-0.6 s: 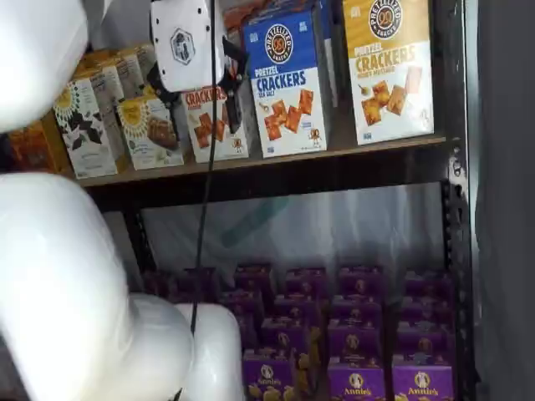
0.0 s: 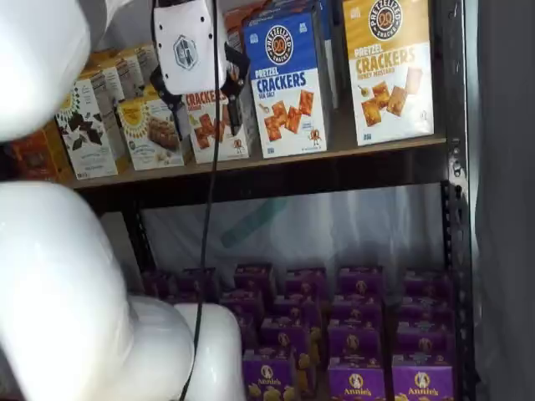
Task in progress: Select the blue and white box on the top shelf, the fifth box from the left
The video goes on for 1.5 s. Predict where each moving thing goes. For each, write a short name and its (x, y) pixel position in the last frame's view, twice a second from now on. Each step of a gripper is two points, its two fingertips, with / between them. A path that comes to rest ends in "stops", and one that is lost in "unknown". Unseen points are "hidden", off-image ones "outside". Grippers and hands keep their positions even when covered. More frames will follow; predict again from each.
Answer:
robot gripper: (181, 141)/(235, 135) (202, 125)/(252, 115) (211, 109)/(261, 99) (219, 93)/(269, 83)

